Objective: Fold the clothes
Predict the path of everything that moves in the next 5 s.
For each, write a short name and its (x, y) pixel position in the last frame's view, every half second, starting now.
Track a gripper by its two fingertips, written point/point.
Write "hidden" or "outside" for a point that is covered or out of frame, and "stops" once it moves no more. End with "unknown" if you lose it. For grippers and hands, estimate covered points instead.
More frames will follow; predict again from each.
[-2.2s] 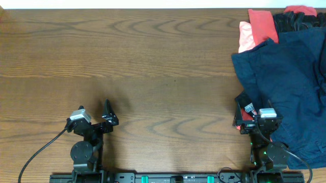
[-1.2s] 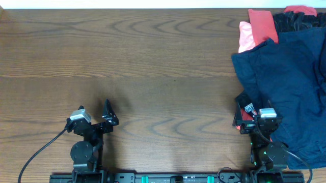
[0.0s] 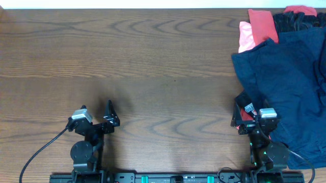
navy blue shorts: (296, 97) (296, 97) (296, 97) (296, 97) (296, 97) (288, 92) (264, 87) (227, 85) (214, 88) (209, 92) (183, 95)
robot's left gripper: (86, 106)/(110, 101) (85, 108)/(110, 101) (86, 103)/(111, 94) (87, 103)/(112, 95) (87, 103)/(112, 95) (87, 101)/(112, 93) (86, 98)/(111, 90) (92, 94)/(117, 87) (125, 105)/(146, 100) (161, 113)/(170, 111) (130, 99)/(130, 99)
robot's right gripper: (236, 103)/(264, 100) (243, 98)/(272, 98) (247, 79)/(275, 81) (259, 86)/(273, 89) (264, 89)/(265, 90) (270, 72)/(270, 72) (208, 58)/(208, 58) (166, 70)/(184, 65) (218, 73)/(245, 75) (241, 78)/(269, 85) (240, 80)/(260, 84)

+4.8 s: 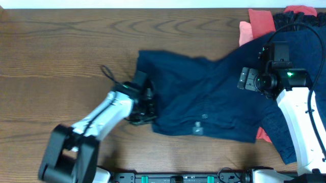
navy blue shorts: (206, 94) (148, 96) (143, 97) (142, 98) (142, 98) (147, 91) (163, 62) (151, 71) (146, 71) (146, 71) (144, 73)
robot's left gripper: (153, 121)/(153, 121) (102, 73)/(103, 73) (105, 76)/(106, 76) (107, 80)/(108, 80) (107, 80)/(108, 80) (107, 78)/(108, 78) (109, 62)/(110, 62) (89, 37)/(95, 36) (92, 94)/(116, 83) (133, 124)/(150, 114) (136, 136)/(136, 135)
robot's right gripper: (243, 80)/(268, 86) (229, 82)/(250, 83) (187, 70)/(206, 64) (149, 68)/(163, 62) (130, 65)/(141, 63) (140, 68)/(140, 68) (180, 38)/(196, 38) (203, 67)/(229, 64) (210, 66)/(235, 66) (215, 65)/(240, 67) (216, 71)/(241, 74)

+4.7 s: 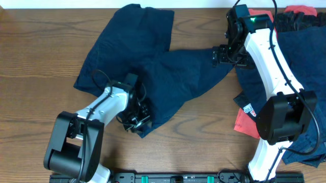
navy blue shorts: (146, 71) (142, 75) (138, 78) (149, 81) (161, 84) (168, 86) (156, 84) (147, 85) (148, 85) (156, 85) (162, 86)
robot's left gripper: (145, 132)/(150, 128) (119, 131)/(119, 131) (112, 133)/(113, 133) (111, 135)/(111, 135) (119, 126)/(120, 126) (118, 113)/(118, 113) (96, 98)/(97, 97) (80, 103)/(87, 89) (86, 120)/(101, 101) (99, 122)/(113, 108) (115, 112)/(116, 111)
robot's right gripper: (215, 66)/(240, 68) (207, 82)/(231, 87) (194, 102)/(214, 110) (206, 103)/(206, 103) (241, 84)/(241, 84) (243, 59)/(243, 59) (200, 40)/(200, 40) (173, 46)/(187, 41) (186, 67)/(197, 64) (197, 78)/(207, 76) (211, 77)/(224, 78)

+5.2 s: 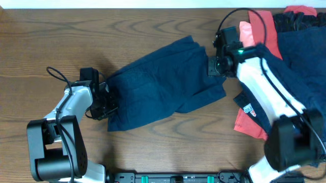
navy blue shorts: (162, 86) (156, 90) (141, 100) (147, 103) (151, 105) (152, 105) (149, 101) (146, 96) (147, 95) (148, 95) (129, 81)
robot's left gripper: (116, 113)/(116, 112) (111, 111)/(112, 110) (113, 96)/(114, 95) (133, 93)/(133, 93) (156, 97)/(170, 96) (126, 63)/(140, 62) (127, 94)/(141, 92) (125, 111)/(139, 108) (107, 85)/(129, 80) (121, 93)/(133, 89) (99, 69)/(99, 69)
robot's right gripper: (207, 69)/(219, 69) (165, 95)/(170, 93) (128, 125)/(134, 118) (168, 85)/(179, 81) (196, 81)/(210, 80) (172, 91)/(183, 87) (168, 133)/(179, 129) (174, 95)/(187, 92) (177, 89)/(198, 85) (181, 91)/(204, 85) (193, 93)/(213, 89)

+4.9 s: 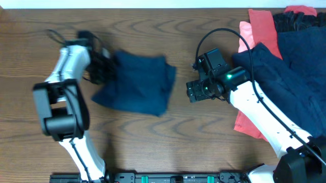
navy blue shorts: (137, 83) (97, 71) (76, 65) stops
robot's left gripper: (114, 78)/(114, 77) (60, 76)/(66, 65) (72, 85)/(85, 69) (101, 100)/(122, 92) (106, 101)/(129, 98) (93, 114)/(121, 112) (91, 115)/(119, 114) (91, 115)/(119, 114) (91, 115)/(119, 114) (91, 115)/(119, 114) (83, 121)/(111, 116)
robot's right gripper: (189, 93)/(208, 89) (208, 87)/(229, 86) (210, 83)/(235, 84) (232, 95)/(255, 104) (238, 96)/(264, 102) (251, 112)/(281, 117) (248, 127)/(276, 133) (242, 109)/(272, 108) (235, 103)/(263, 100) stops

